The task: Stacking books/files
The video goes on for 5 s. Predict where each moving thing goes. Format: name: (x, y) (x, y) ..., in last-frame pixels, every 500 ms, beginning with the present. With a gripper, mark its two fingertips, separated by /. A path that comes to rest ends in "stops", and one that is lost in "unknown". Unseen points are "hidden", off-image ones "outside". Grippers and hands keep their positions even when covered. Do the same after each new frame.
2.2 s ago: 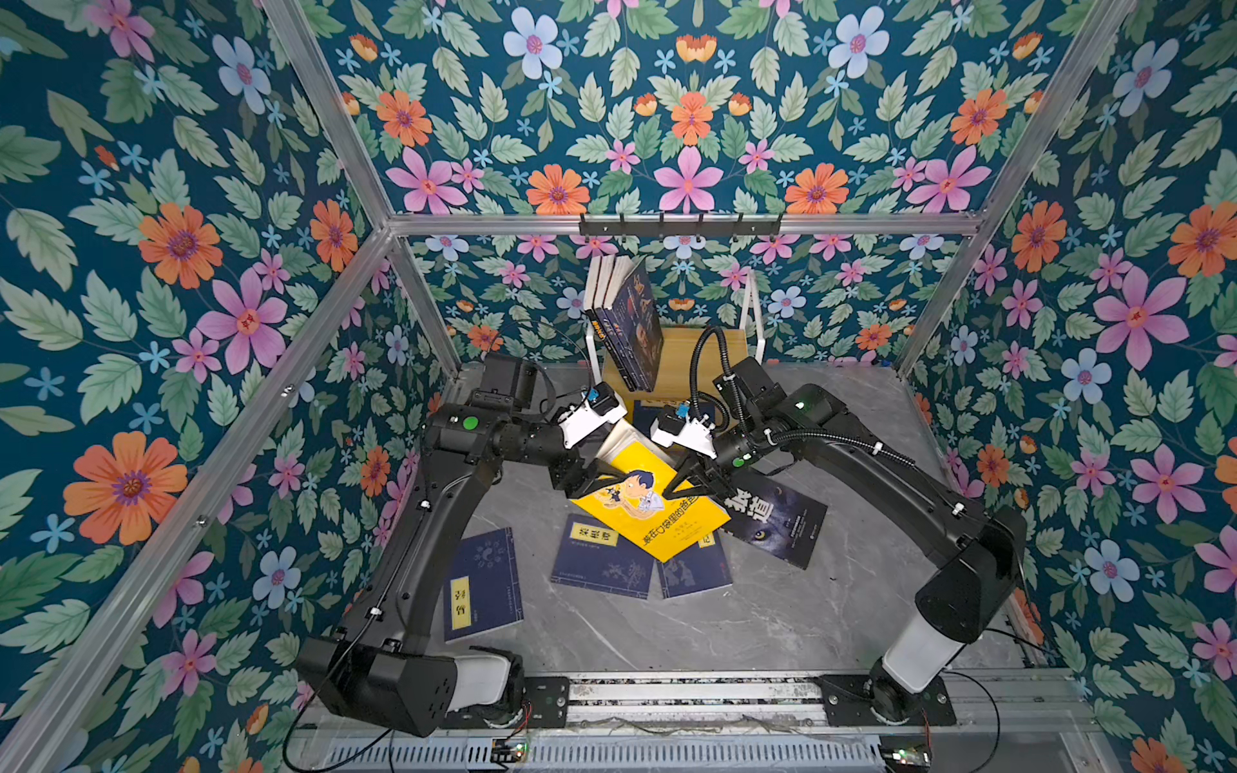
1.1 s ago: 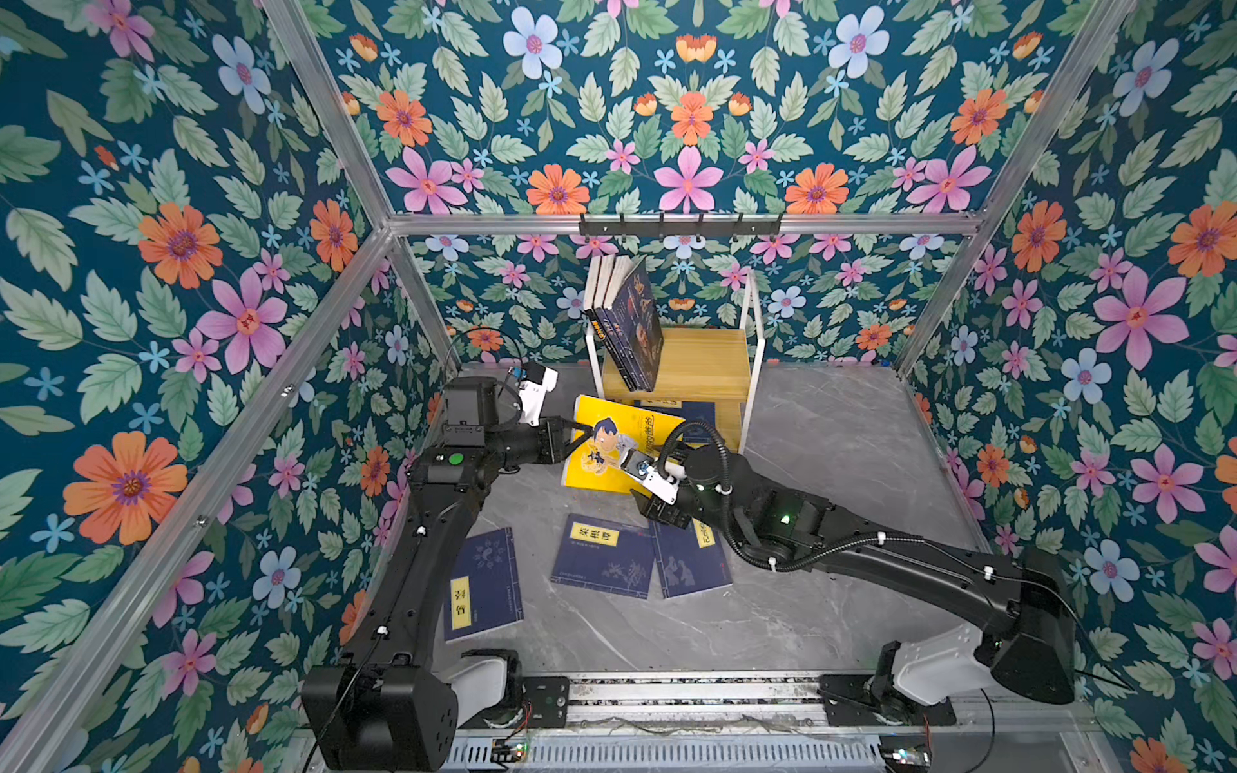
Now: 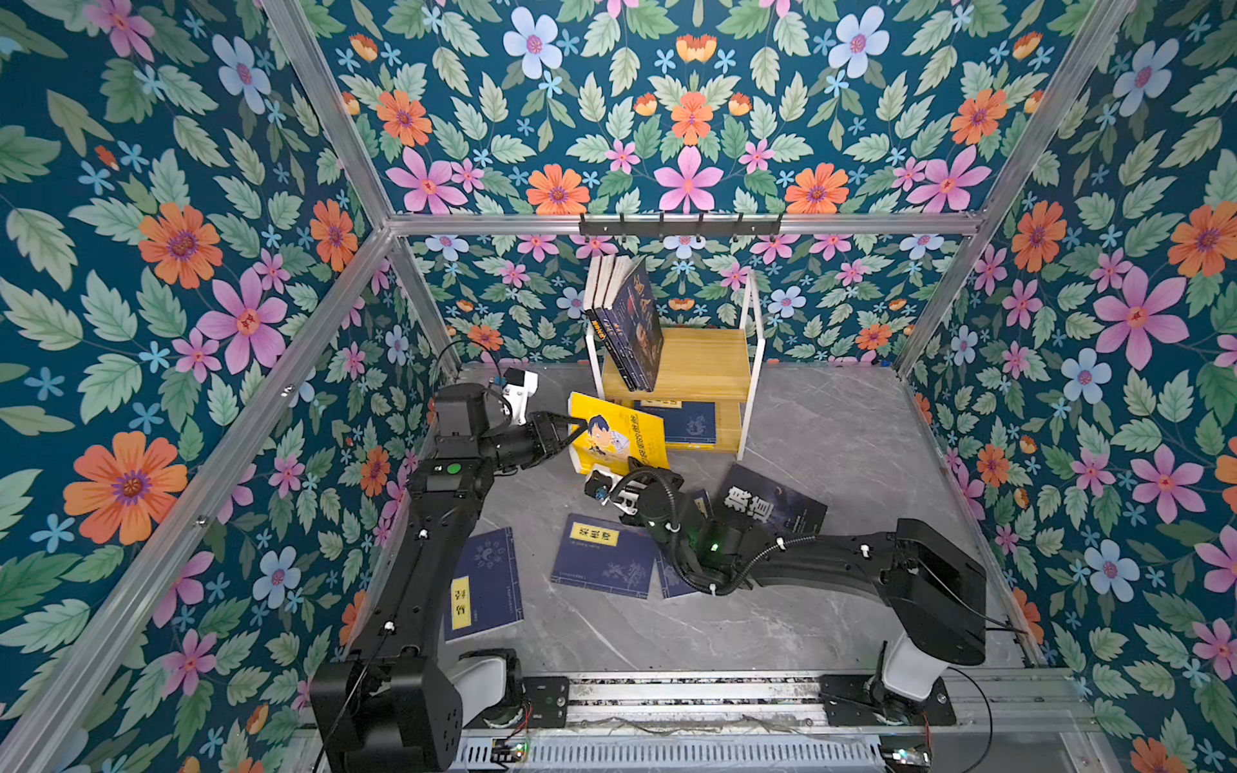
yellow book: (618, 437) (630, 417) (682, 358) (705, 319) (690, 303) (673, 309) (668, 315) (664, 318) (660, 320) (656, 322) (650, 322)
robot's left gripper: (578, 427)/(584, 423) (545, 425)/(570, 423) (526, 455)/(568, 462) stops
robot's right gripper: (630, 463)/(632, 459) (652, 461)/(657, 456) (704, 392)/(710, 389) (723, 337)/(729, 337) (690, 330)/(696, 329) (671, 334)/(676, 333) (653, 350)/(667, 348) (654, 363)/(671, 358) (653, 383)/(670, 374) (696, 370)/(697, 370) (681, 359)/(681, 359)

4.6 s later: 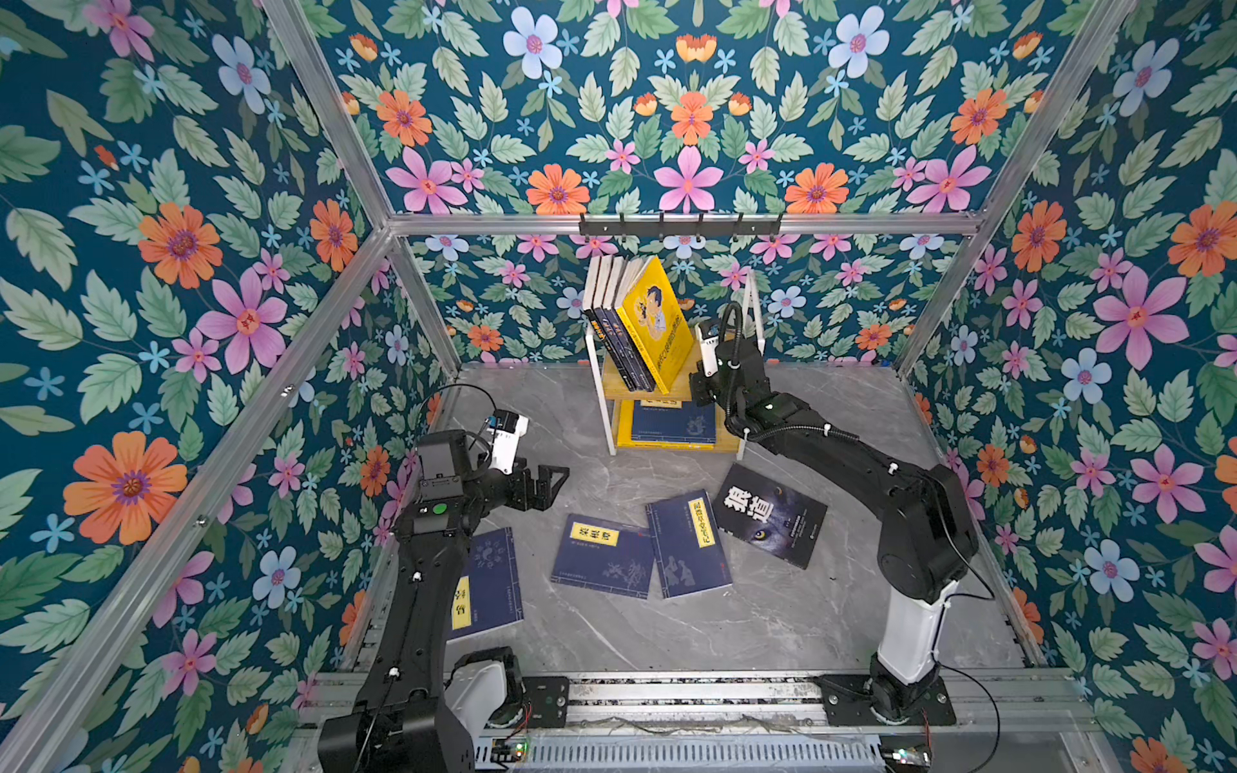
blue book with yellow label: (688, 543) (688, 543) (688, 543) (688, 543) (688, 543) (688, 543) (688, 543) (687, 543) (680, 543) (664, 541) (650, 529)
robot's left gripper: (527, 461)/(568, 471) (526, 459)/(567, 469) (526, 460)/(567, 469) (526, 462)/(567, 471) (525, 462)/(565, 469) (529, 465)/(567, 469) (576, 494)/(606, 495) (611, 504)/(635, 499) (617, 502)/(636, 493) (629, 513)/(639, 507) (628, 493)/(630, 492)
robot's right gripper: (698, 364)/(699, 364) (677, 358)/(677, 358) (664, 354)/(664, 354) (664, 360)/(664, 360) (695, 373)/(698, 372) (708, 414)/(725, 410) (720, 503)/(745, 503) (716, 539)/(734, 542) (701, 541)/(711, 543) (682, 536)/(692, 537) (685, 527)/(704, 527)

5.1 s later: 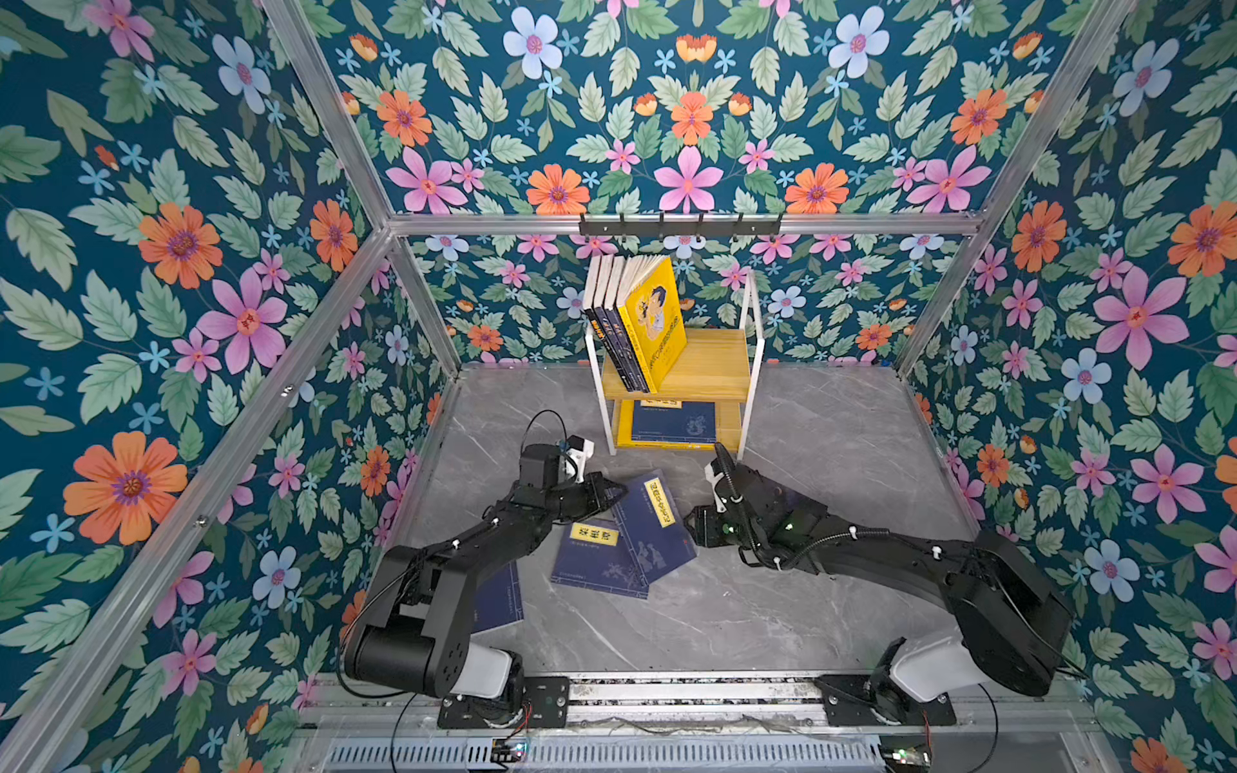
blue book with yellow label: (647, 526) (627, 513) (607, 501) (597, 495) (593, 490) (600, 484) (605, 478) (609, 472) (622, 461) (642, 446) (661, 431)
robot's left gripper: (624, 491)/(626, 489) (588, 478)/(590, 476) (561, 472)/(563, 470) (555, 471)/(557, 468) (555, 475)/(556, 472) (550, 482)/(560, 462) (553, 492)/(570, 460) (555, 481)/(570, 450) (534, 469)/(560, 446) (504, 463)/(547, 459) (507, 474)/(551, 481)
robot's right gripper: (684, 522)/(707, 520) (652, 518)/(682, 498) (618, 531)/(643, 503) (603, 551)/(629, 518) (591, 522)/(615, 495) (613, 505)/(614, 504) (629, 494)/(630, 491) (627, 487)/(628, 484) (653, 475)/(654, 472) (696, 452)/(697, 449) (700, 429)/(700, 426)

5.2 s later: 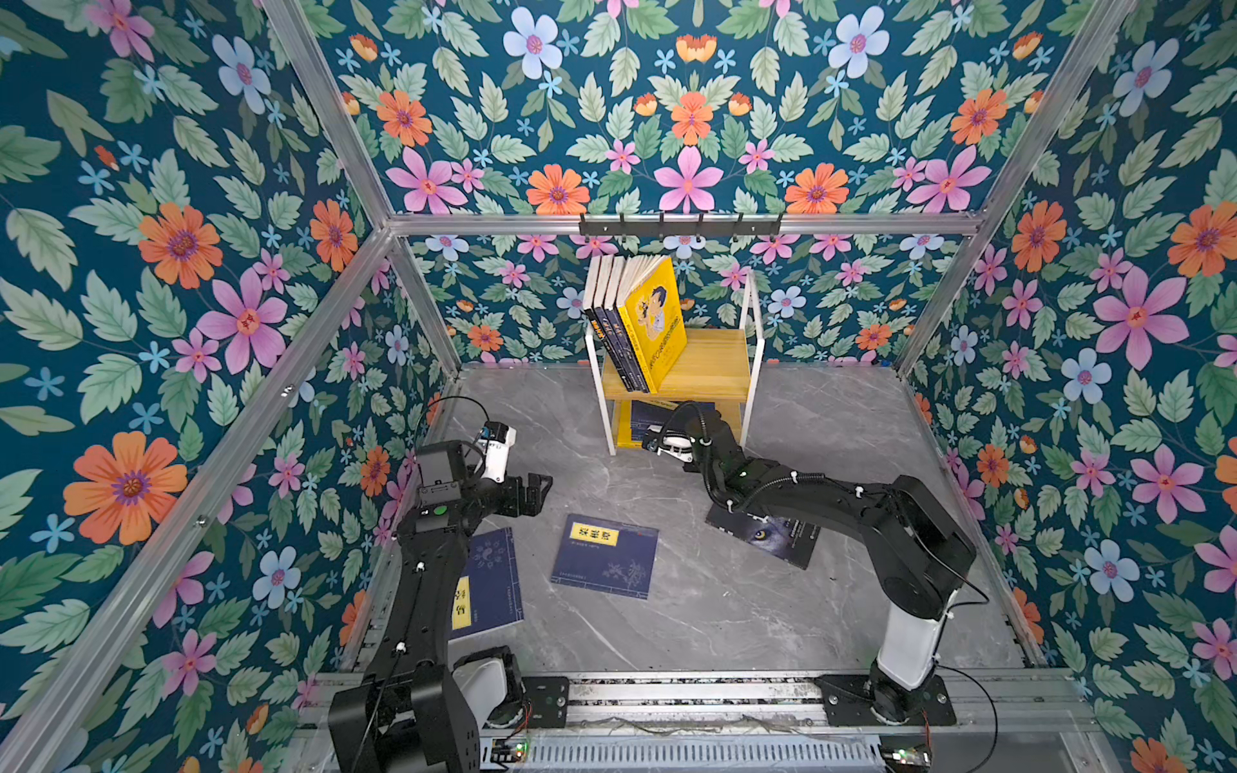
robot's right gripper: (693, 427)/(694, 424) (687, 459)/(690, 439) (694, 448)/(694, 446) (688, 442)/(691, 431) (681, 463)/(686, 431) (675, 460)/(680, 437) (680, 453)/(684, 436) (682, 444)/(684, 436) stops

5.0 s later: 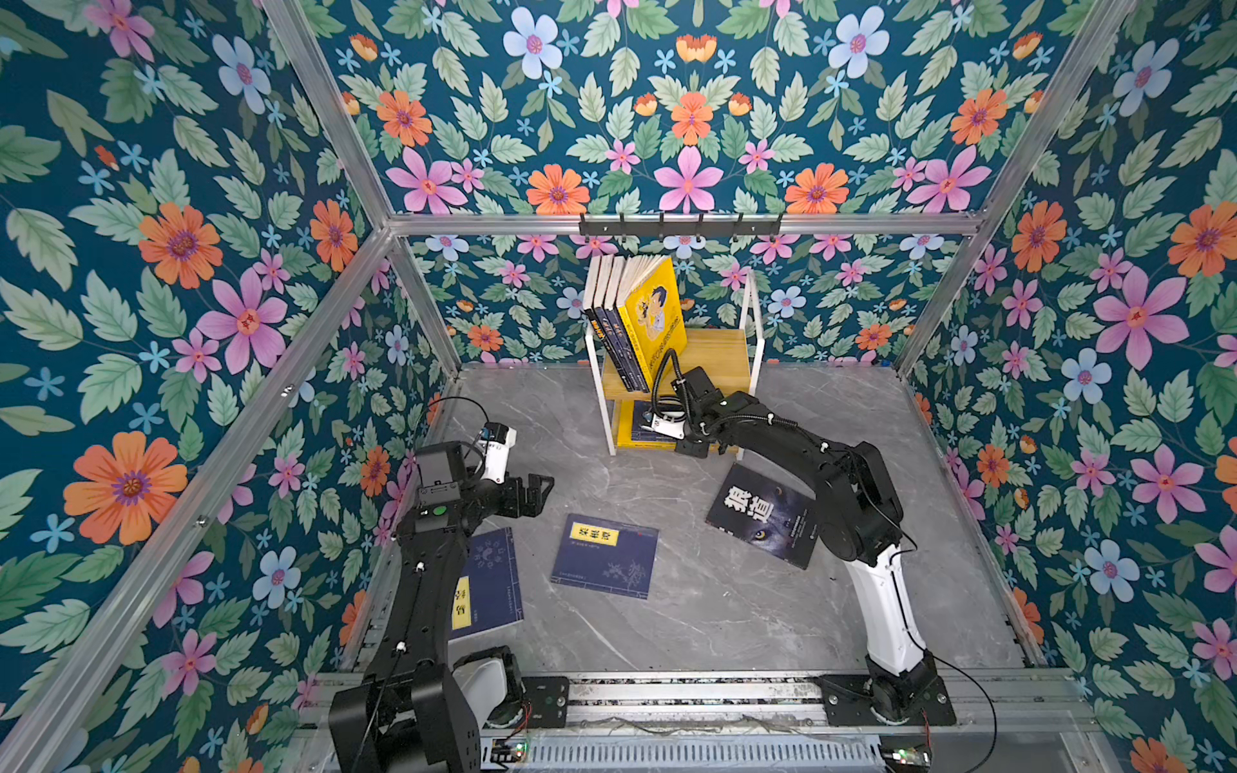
blue book with yellow label: (605, 557) (605, 557) (605, 557) (605, 557) (605, 557) (608, 553) (617, 544) (622, 539) (622, 537) (624, 533) (633, 525)
robot's left gripper: (509, 475)/(552, 481) (509, 476)/(552, 481) (530, 484)/(569, 490) (546, 500)/(577, 504) (556, 521)/(581, 516) (567, 527)/(586, 521) (580, 521)/(582, 520) (582, 514)/(584, 514) (583, 514)/(584, 513) (584, 513)/(586, 513) (577, 508)/(591, 504)
robot's right gripper: (682, 438)/(683, 433) (681, 440)/(684, 429) (676, 476)/(684, 449) (661, 531)/(685, 513) (642, 554)/(663, 551) (638, 557)/(656, 557) (648, 543)/(666, 543) (655, 546)/(680, 533) (631, 575)/(646, 546) (622, 565)/(632, 542) (637, 546)/(638, 543)

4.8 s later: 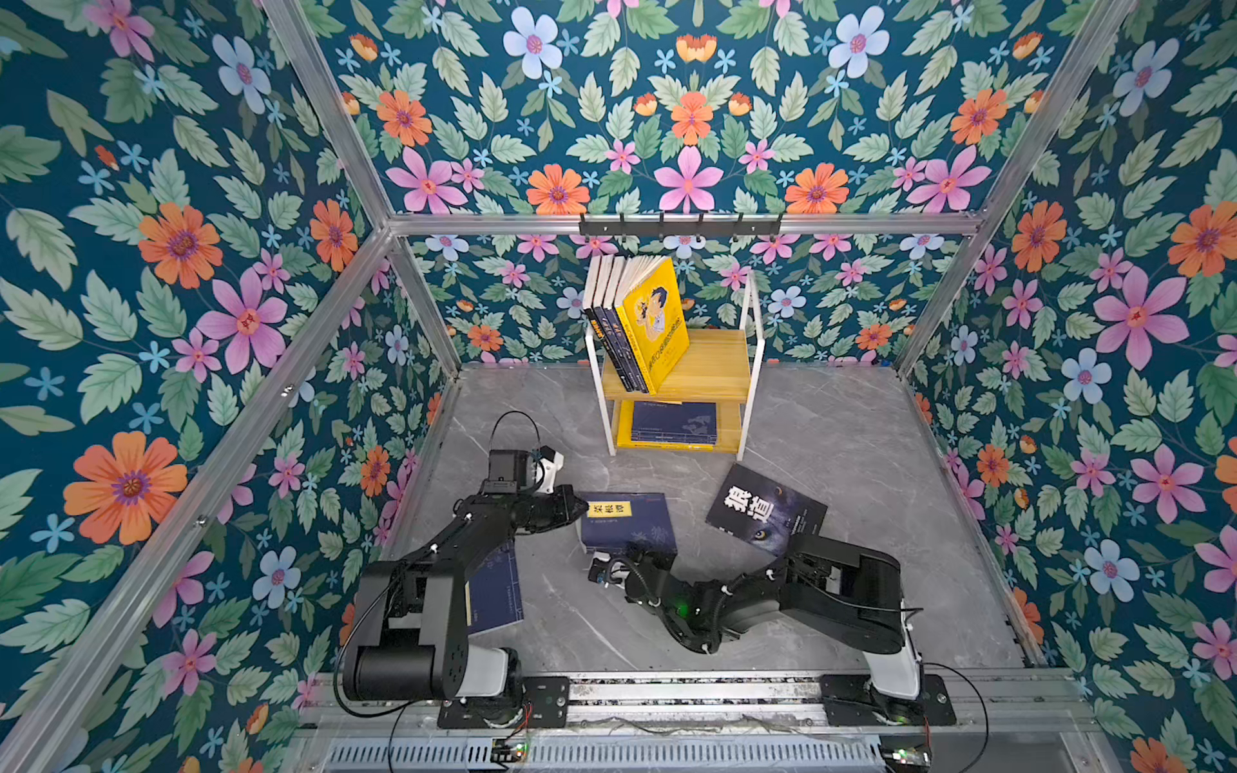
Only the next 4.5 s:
blue book with yellow label: (628, 526) (642, 524) (660, 480) (672, 449) (674, 434) (671, 429) (671, 426) stops
robot's left gripper: (584, 509)/(586, 508) (551, 484)/(579, 485) (516, 488)/(560, 495) stops
robot's right gripper: (631, 547)/(632, 546) (646, 536)/(647, 533) (665, 493)/(666, 490) (689, 449)/(690, 446) (682, 417)/(682, 414) (679, 444)/(679, 442) (678, 435)/(678, 432) (674, 428)/(675, 425) (674, 431)/(675, 418) (670, 451)/(672, 429)

